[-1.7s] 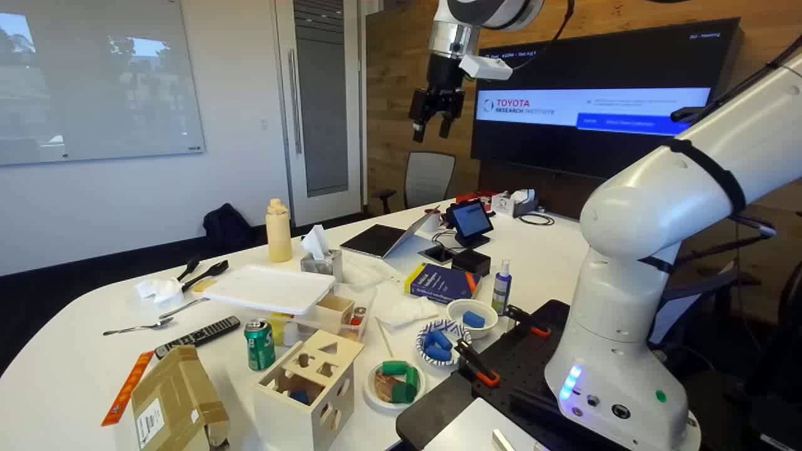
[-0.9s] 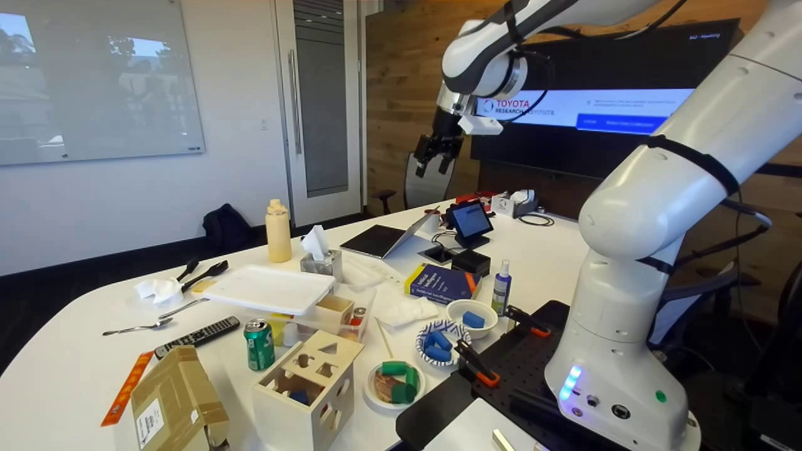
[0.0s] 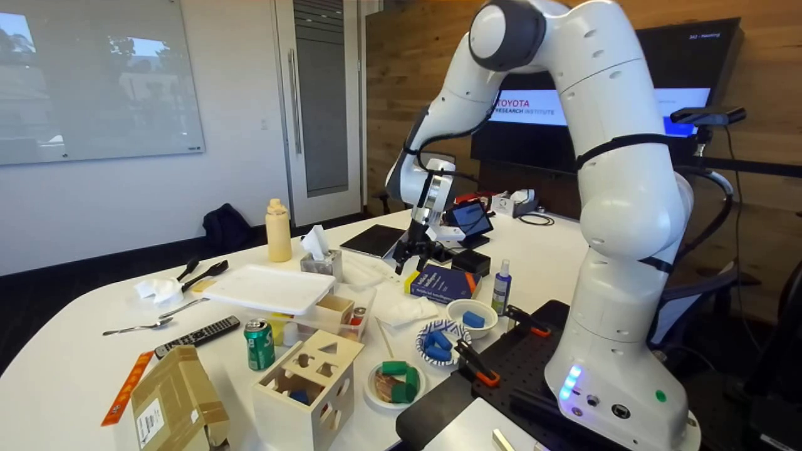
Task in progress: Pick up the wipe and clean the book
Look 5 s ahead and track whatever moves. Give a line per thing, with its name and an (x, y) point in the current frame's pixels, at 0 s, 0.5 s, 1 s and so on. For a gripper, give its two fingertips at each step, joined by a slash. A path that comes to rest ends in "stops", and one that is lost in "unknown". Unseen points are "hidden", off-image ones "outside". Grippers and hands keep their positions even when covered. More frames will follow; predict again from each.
white wipe: (409, 312) (409, 312) (408, 312) (407, 313) (407, 308) (417, 293) (426, 279) (431, 270) (426, 273) stops
gripper: (419, 270)/(400, 273) (421, 296)/(402, 300) (421, 307)/(404, 311) (416, 311)/(411, 312) (412, 303)/(411, 303) (425, 268)/(424, 268) (439, 268)/(438, 268) (439, 266)/(439, 267) (428, 273)/(428, 273) (417, 277)/(417, 277) (431, 282)/(431, 282)

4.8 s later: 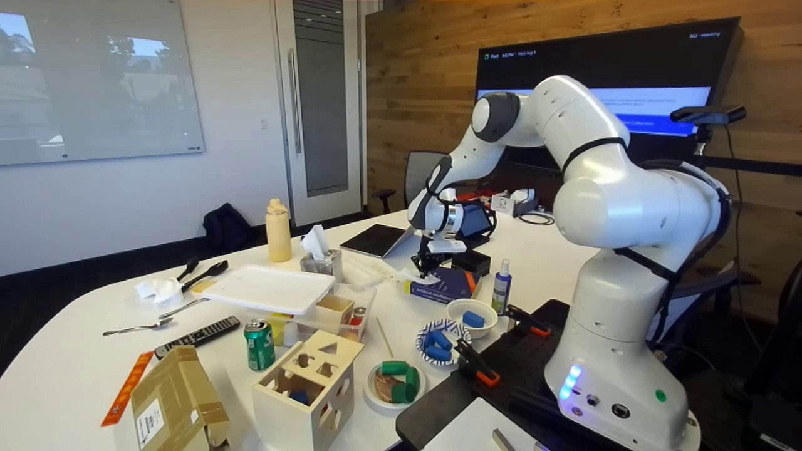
white wipe: (417, 277) (433, 276) (446, 276) (445, 276) (440, 278) (447, 279) (454, 280) (457, 283) (460, 287) (464, 278) (454, 270)
gripper: (424, 280)/(423, 280) (441, 281)/(440, 281) (455, 277)/(455, 277) (449, 278)/(448, 278) (447, 284)/(447, 284) (469, 286)/(468, 286) (477, 279)/(477, 279) (460, 286)/(459, 286) (467, 293)/(466, 293) (473, 280)/(473, 280) (464, 265)/(464, 265)

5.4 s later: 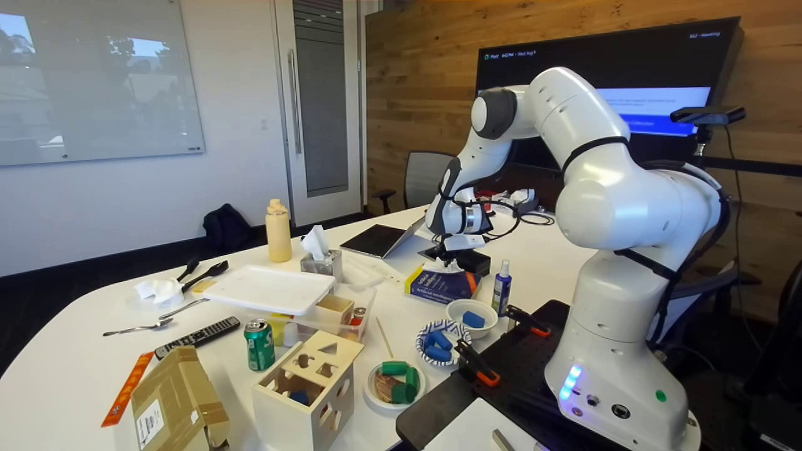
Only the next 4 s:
white wipe: (441, 267) (424, 269) (423, 275) (436, 280) (441, 285) (411, 288) (400, 293) (397, 298) (395, 303)
gripper: (449, 266)/(448, 266) (429, 267)/(429, 267) (428, 278)/(428, 278) (442, 283)/(442, 283) (448, 285)/(447, 285) (411, 282)/(411, 282) (404, 302)/(404, 302) (404, 304)/(397, 306) (404, 295)/(387, 298)

